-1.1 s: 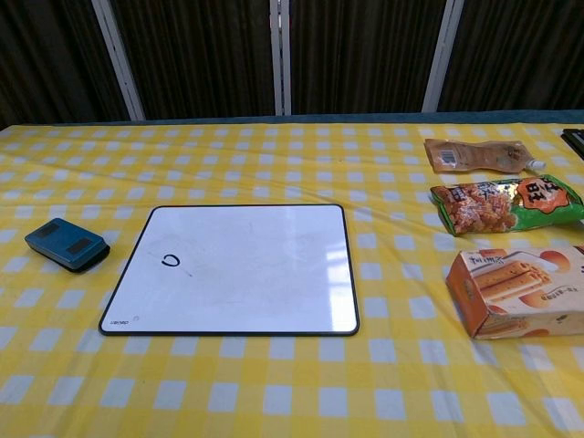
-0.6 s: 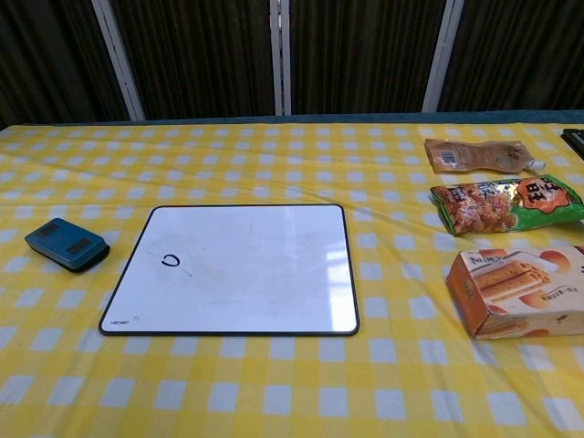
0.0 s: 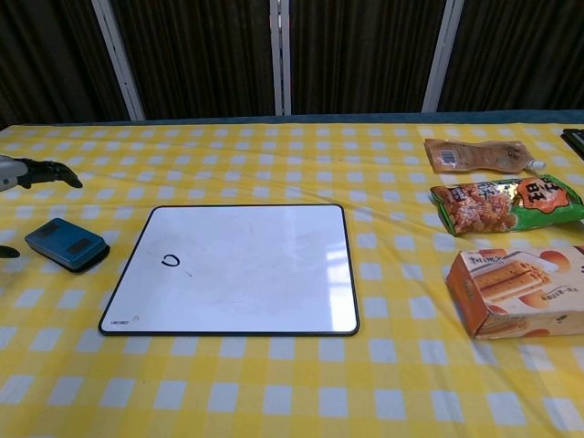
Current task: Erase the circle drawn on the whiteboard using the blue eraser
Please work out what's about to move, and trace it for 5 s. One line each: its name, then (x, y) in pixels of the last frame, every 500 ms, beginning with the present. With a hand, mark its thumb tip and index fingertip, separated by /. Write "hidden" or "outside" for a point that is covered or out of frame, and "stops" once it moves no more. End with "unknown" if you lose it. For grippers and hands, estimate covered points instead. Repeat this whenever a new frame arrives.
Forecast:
blue whiteboard eraser: (68, 245) (68, 245) (68, 242) (122, 224) (194, 241) (197, 262) (188, 254) (217, 273) (184, 253) (196, 266) (215, 245)
five-fingered robot hand: (18, 255)/(80, 186) (53, 261)/(105, 211) (65, 259)/(89, 228) (121, 241)/(142, 208) (197, 258)/(216, 226) (200, 278)/(219, 246) (193, 270)/(209, 238) (223, 290)/(242, 256) (193, 269)/(206, 238) (204, 282)/(220, 250) (224, 263)/(239, 229)

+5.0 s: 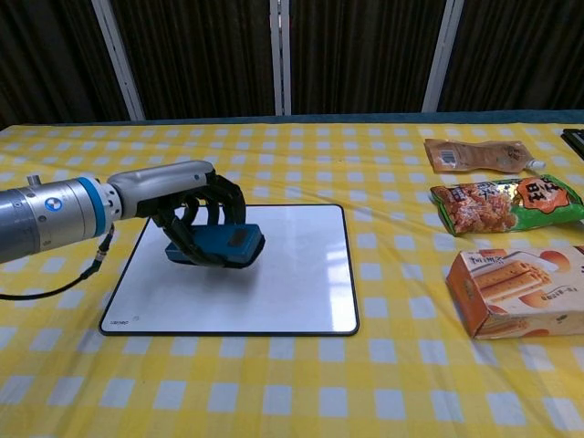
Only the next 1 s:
blue whiteboard eraser: (215, 245) (101, 208) (86, 210)
five-fingered robot hand: (224, 263)/(239, 229) (109, 224)/(126, 193) (44, 218)/(77, 154)

